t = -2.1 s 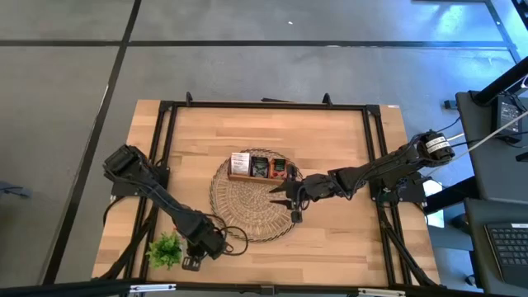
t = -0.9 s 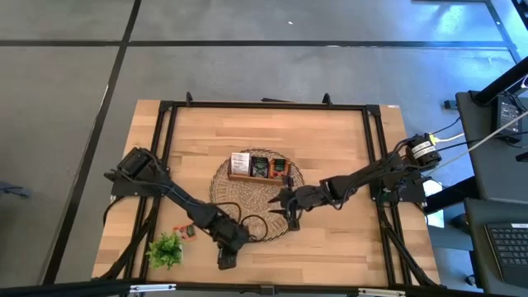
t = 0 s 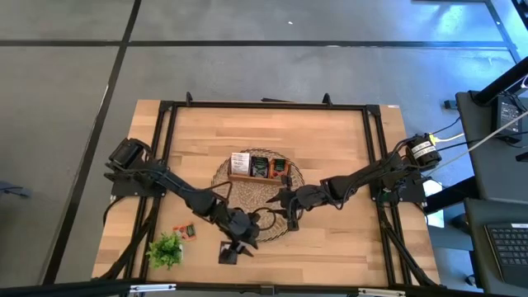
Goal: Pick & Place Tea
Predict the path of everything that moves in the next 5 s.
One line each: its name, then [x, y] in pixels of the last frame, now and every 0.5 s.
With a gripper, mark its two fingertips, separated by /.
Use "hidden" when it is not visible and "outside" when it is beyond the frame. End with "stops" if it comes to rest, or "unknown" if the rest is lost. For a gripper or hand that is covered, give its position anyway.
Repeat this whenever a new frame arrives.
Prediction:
dark green tea packet: [228, 253] [228, 253] [228, 253] [228, 253] [235, 253] [242, 252] [244, 251] [246, 251] stops
robot's left gripper: [257, 250]/[254, 256] [236, 249]/[227, 256] [234, 248]/[225, 253] [232, 251]/[224, 256] [236, 251]/[234, 259] [243, 245]/[245, 251] [237, 252]/[238, 260] [235, 244]/[237, 251] [240, 248]/[242, 255] stops
robot's right gripper: [267, 211]/[266, 203] [267, 211]/[266, 203] [267, 211]/[266, 203] [267, 211]/[267, 202] [267, 211]/[267, 202] [269, 216]/[269, 209] [274, 233]/[272, 225] [270, 232]/[271, 227] [267, 259]/[270, 253] [262, 259]/[266, 254] [263, 257]/[268, 253]

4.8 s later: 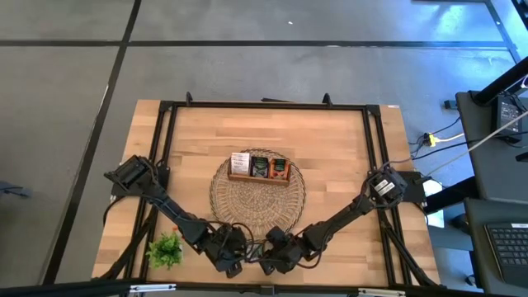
dark green tea packet: [250, 252] [250, 252] [252, 253] [253, 253] [255, 252] [263, 235] hidden [261, 168] stops
robot's left gripper: [242, 251]/[244, 258] [243, 249]/[245, 257] [248, 250]/[249, 257] [247, 250]/[249, 258] [247, 250]/[249, 258] [242, 251]/[243, 259] [235, 243]/[234, 251] [219, 231]/[221, 239] [221, 227]/[222, 235] stops
robot's right gripper: [263, 257]/[268, 253] [262, 256]/[267, 252] [260, 254]/[265, 251] [261, 256]/[266, 252] [264, 254]/[265, 252] [267, 242]/[267, 241] [267, 176]/[267, 176] [268, 162]/[268, 162] [266, 166]/[266, 166] [265, 168]/[265, 163] [265, 171]/[265, 165]

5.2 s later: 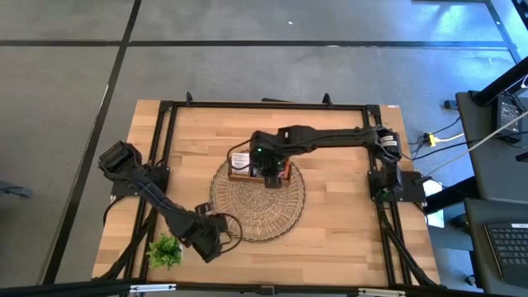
orange tea packet: hidden hidden hidden hidden hidden hidden hidden [196, 243] hidden hidden [226, 261]
small potted plant: [166, 251] [166, 251] [166, 251] [165, 251] [165, 252] [165, 252] [166, 256] [167, 264] stops
robot's left gripper: [218, 227]/[219, 235] [217, 227]/[219, 234] [216, 224]/[218, 232] [199, 227]/[203, 233] [191, 228]/[195, 235] [186, 228]/[190, 235] [190, 230]/[193, 237] [213, 239]/[216, 246] [237, 246]/[239, 253] [233, 261]/[233, 269] [215, 256]/[215, 264]
robot's right gripper: [260, 173]/[260, 167] [262, 170]/[262, 164] [260, 170]/[259, 164] [259, 192]/[258, 185] [263, 199]/[263, 193] [263, 201]/[262, 195] [264, 213]/[264, 206] [268, 225]/[267, 218] [274, 233]/[273, 226] [265, 237]/[265, 230] [258, 242]/[259, 235]

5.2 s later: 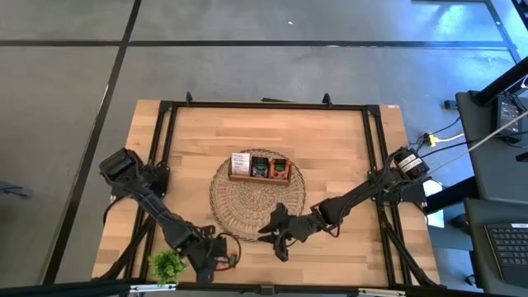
orange tea packet: [226, 261] [232, 259] [238, 256] [243, 253] [245, 253] [247, 253] [248, 253] hidden hidden hidden hidden
robot's left gripper: [217, 257]/[217, 265] [219, 255]/[218, 264] [231, 252]/[231, 260] [234, 249]/[235, 257] [236, 250]/[237, 258] [237, 249]/[238, 257] [237, 250]/[238, 258] [237, 250]/[238, 258] [234, 254]/[234, 262] [238, 248]/[237, 256] [238, 226]/[239, 233]
robot's right gripper: [258, 239]/[258, 232] [258, 239]/[258, 232] [260, 247]/[263, 243] [256, 250]/[260, 243] [258, 253]/[265, 245] [252, 261]/[259, 254] [249, 259]/[254, 255] [252, 257]/[254, 256] [256, 257]/[256, 256] [282, 213]/[282, 213] [294, 160]/[294, 160]

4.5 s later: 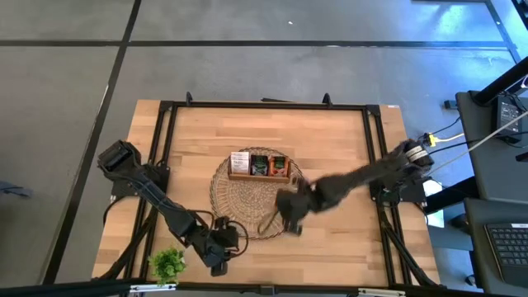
robot's left gripper: [238, 248]/[237, 256] [238, 226]/[239, 233] [230, 216]/[232, 223] stops
robot's right gripper: [282, 213]/[282, 213] [294, 160]/[294, 160] [293, 165]/[293, 165] [291, 165]/[291, 165] [288, 165]/[288, 165] [287, 159]/[287, 159] [287, 165]/[287, 161] [275, 166]/[275, 160] [281, 171]/[281, 166] [279, 179]/[279, 174] [280, 182]/[279, 177]

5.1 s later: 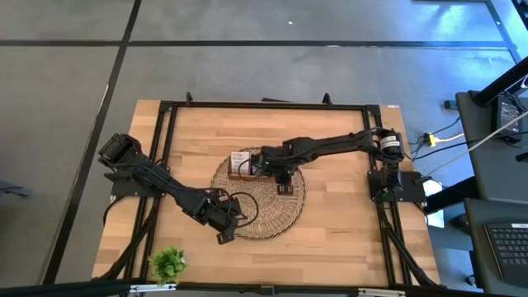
robot's left gripper: [232, 214]/[233, 222] [232, 214]/[233, 222] [232, 213]/[234, 221] [232, 213]/[234, 221] [232, 214]/[233, 221] [234, 207]/[235, 215] [230, 212]/[226, 220] [211, 182]/[207, 190] [210, 171]/[208, 178] [210, 167]/[208, 174] [210, 165]/[209, 172]
robot's right gripper: [278, 182]/[278, 176] [277, 178]/[277, 172] [277, 176]/[277, 170] [277, 180]/[277, 174] [278, 179]/[278, 173] [280, 188]/[281, 182] [305, 205]/[304, 199] [325, 197]/[323, 191] [328, 186]/[327, 181] [332, 183]/[331, 177] [332, 178]/[331, 172]

